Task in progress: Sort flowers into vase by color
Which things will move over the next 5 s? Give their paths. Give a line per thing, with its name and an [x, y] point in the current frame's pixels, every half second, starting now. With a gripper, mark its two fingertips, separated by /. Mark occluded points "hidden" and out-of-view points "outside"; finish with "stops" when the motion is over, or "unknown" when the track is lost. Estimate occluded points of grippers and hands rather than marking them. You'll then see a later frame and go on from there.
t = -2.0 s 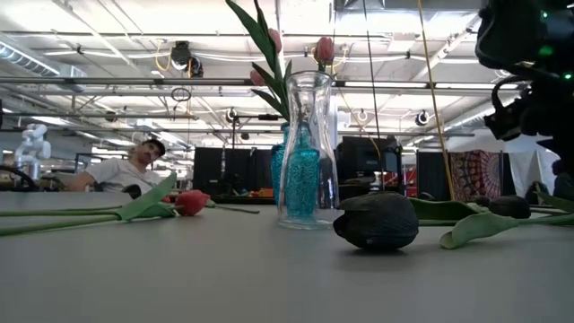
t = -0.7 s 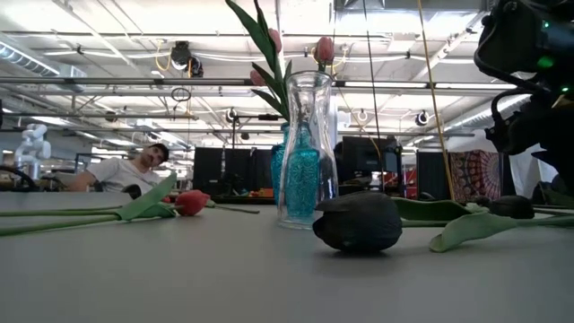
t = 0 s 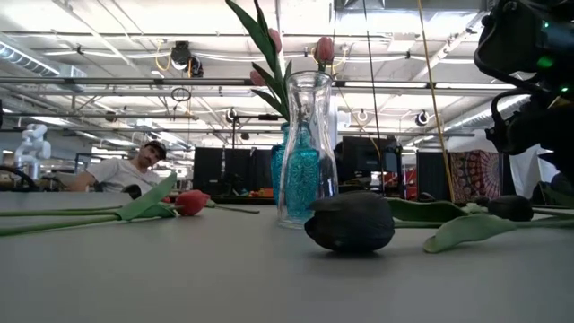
black tulip with long leaves: [544, 209] [544, 211] [542, 209] [531, 180] [510, 127] [457, 62] [402, 29] [358, 18] [326, 18] [308, 21] [299, 24]
robot's right gripper: outside outside outside outside [516, 131]/[516, 131] [441, 50]/[441, 50] outside outside outside outside outside

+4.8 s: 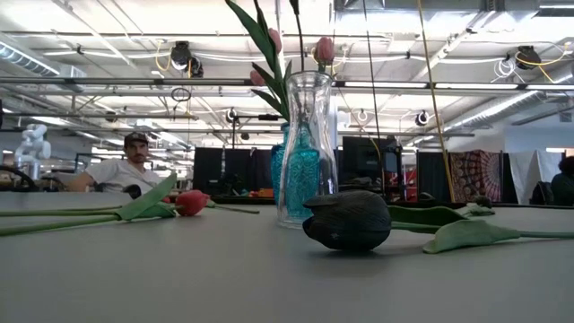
black tulip with long leaves: [299, 22] [299, 25] [299, 25] [299, 26] [279, 43] [251, 71] [252, 76] stops
robot's right gripper: outside outside outside outside outside [304, 13]/[311, 23] [327, 15]/[337, 29] [382, 29]/[394, 43] [446, 62]/[468, 67] [449, 65]/[475, 69] [468, 93]/[497, 94]

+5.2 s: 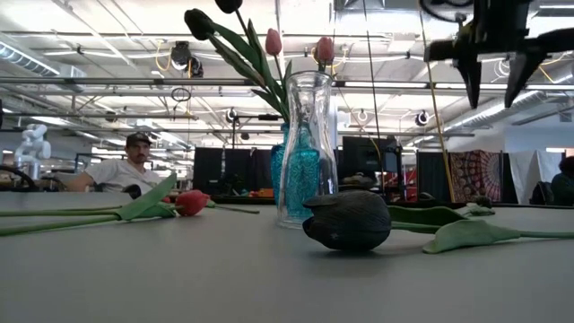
robot's right gripper: [477, 108]/[507, 107] [470, 139]/[501, 138] [466, 150]/[493, 148] [466, 156]/[492, 154] [461, 169]/[486, 168] [473, 183]/[500, 180] [465, 197]/[492, 198] [460, 205]/[486, 207] [468, 210]/[495, 212] stops

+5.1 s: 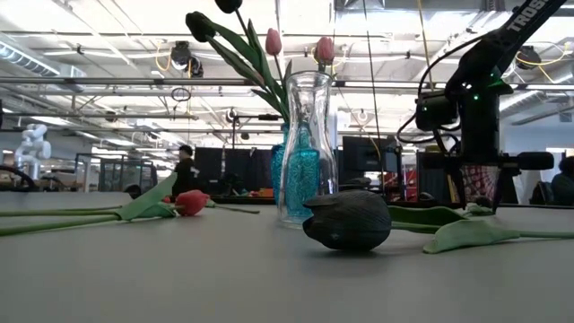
black tulip with green stem: [476, 207] [477, 208] [477, 209] [479, 211] [480, 212] [467, 196] [439, 148] [405, 82] [394, 32] [377, 11] [345, 13]
robot's right gripper: [466, 210]/[493, 212] [465, 215]/[492, 217] [466, 215]/[486, 216] [475, 216]/[477, 216] [475, 215]/[475, 215] [464, 201]/[464, 201] [424, 152]/[424, 152] [401, 79]/[401, 79] [393, 20]/[393, 20] outside outside

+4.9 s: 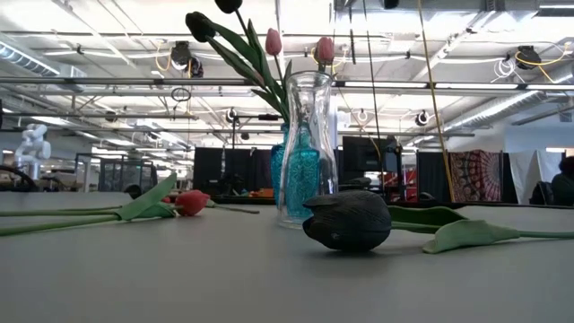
black tulip with green stem: [351, 13] [321, 16] [297, 20] [292, 26] [293, 30] [293, 33] [289, 38] [285, 42] [286, 42] [286, 45] [283, 64]
robot's right gripper: outside outside outside outside outside outside [280, 7]/[280, 7] [279, 10]/[279, 11] [279, 12]/[279, 12] [278, 8]/[280, 14] [278, 12]/[283, 25]

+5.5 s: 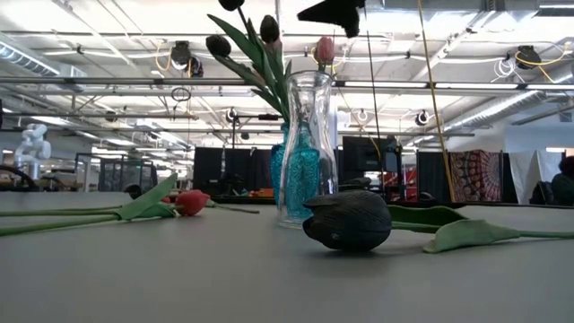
robot's right gripper: outside/[297, 16] outside outside outside [482, 69]/[436, 94] [524, 143]/[458, 158] [528, 171]/[458, 179] [531, 234]/[463, 226] [514, 248]/[455, 235] [484, 242]/[472, 239] [480, 223]/[480, 223]

